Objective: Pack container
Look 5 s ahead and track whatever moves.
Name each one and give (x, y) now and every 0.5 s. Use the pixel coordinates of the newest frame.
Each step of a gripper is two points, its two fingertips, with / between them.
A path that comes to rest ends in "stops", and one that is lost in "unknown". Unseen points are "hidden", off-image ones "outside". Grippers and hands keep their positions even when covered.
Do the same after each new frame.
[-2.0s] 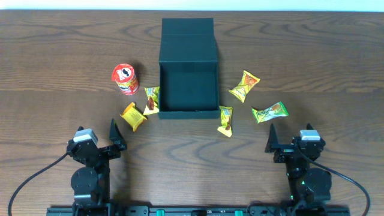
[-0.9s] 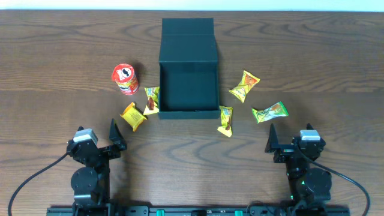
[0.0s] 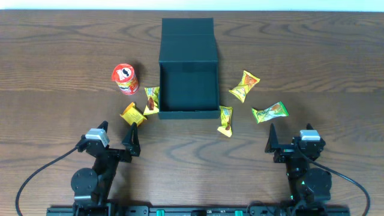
red Pringles can: (125, 79) (125, 79) (125, 79) (125, 79) (125, 79) (125, 79) (127, 80) (126, 75) (136, 60) (164, 50) (186, 77)
robot's left gripper: (108, 122)/(134, 124) (107, 101)/(135, 101) (107, 67)/(135, 69) (109, 74)/(136, 79) (109, 74)/(135, 80) (113, 75)/(139, 81) (118, 75)/(135, 79) (118, 75)/(134, 78) (114, 46)/(132, 47) (153, 54)/(163, 52) (189, 76)/(197, 73)

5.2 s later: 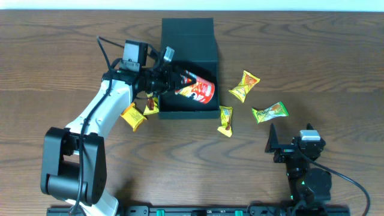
red Pringles can: (195, 87) (199, 93) (200, 97) (198, 101) (193, 100) (189, 101) (185, 102) (182, 102) (182, 103) (182, 104) hidden
robot's left gripper: (185, 88)/(194, 82) (192, 94)/(202, 87) (190, 101)/(202, 91) (187, 106)/(200, 94) (180, 106)/(194, 93) (167, 100)/(188, 87) (178, 79)/(179, 79) (188, 83)/(188, 83) (186, 87)/(187, 87) (182, 93)/(182, 93) (209, 87)/(209, 87)

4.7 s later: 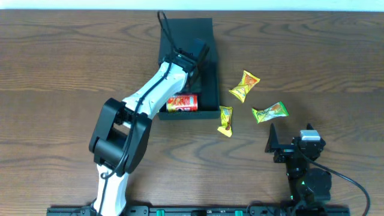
robot's left gripper: (186, 87)/(186, 87) (207, 95)/(208, 95) (202, 104)/(203, 104) (195, 105)/(196, 105) (203, 85)/(203, 85) (121, 107)/(122, 107) (108, 126)/(135, 121) (117, 112)/(146, 114) (118, 127)/(143, 115) (123, 124)/(140, 108) (128, 127)/(143, 113)

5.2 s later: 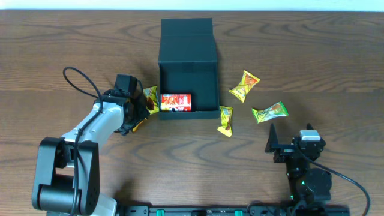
yellow-orange snack packet: (133, 117) hidden hidden hidden (201, 98) (202, 100) (203, 101) (205, 102) (206, 104) (204, 103) (202, 101)
robot's left gripper: (128, 126)/(141, 115) (129, 124)/(138, 117) (150, 77)/(162, 73) (196, 95)/(207, 94) (198, 100)/(209, 99) (199, 103)/(210, 103) (198, 103)/(208, 107) (197, 104)/(205, 111) (198, 105)/(205, 113) (204, 101)/(211, 108) (202, 97)/(212, 99)

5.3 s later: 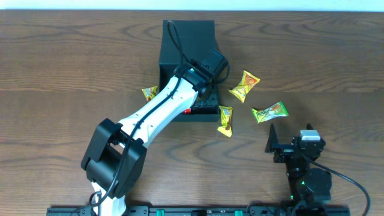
robot's left gripper: (197, 101)/(207, 100) (196, 104)/(206, 103) (192, 105)/(212, 103) (203, 85)/(218, 85) (143, 62)/(162, 60) (120, 83)/(138, 78) (113, 99)/(134, 93) (121, 106)/(140, 101) (131, 101)/(148, 98) (142, 103)/(155, 100) (149, 102)/(150, 102)

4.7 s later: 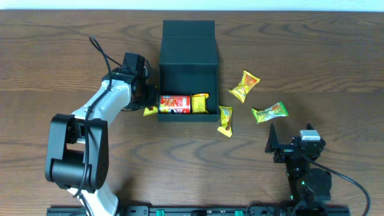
yellow and brown candy packet: (150, 101) (146, 103) (148, 81) (176, 78) (175, 84) (170, 84) (170, 85) hidden (170, 86) stops
robot's left gripper: (145, 103)/(154, 101) (148, 106)/(148, 105) (147, 77)/(147, 77) (173, 84)/(173, 84) (171, 85)/(172, 85) (160, 86)/(177, 84) (166, 85)/(178, 83) (189, 88)/(199, 90) (139, 104)/(155, 106) (127, 114)/(149, 116) (123, 114)/(146, 116)
robot's right gripper: (272, 125)/(306, 124) (272, 125)/(306, 124) (272, 125)/(306, 124) (272, 125)/(306, 124) (272, 125)/(306, 124) (272, 125)/(306, 124) (272, 125)/(306, 124) (272, 125)/(306, 124) (260, 127)/(286, 125) (248, 136)/(259, 128) (243, 111)/(258, 112)

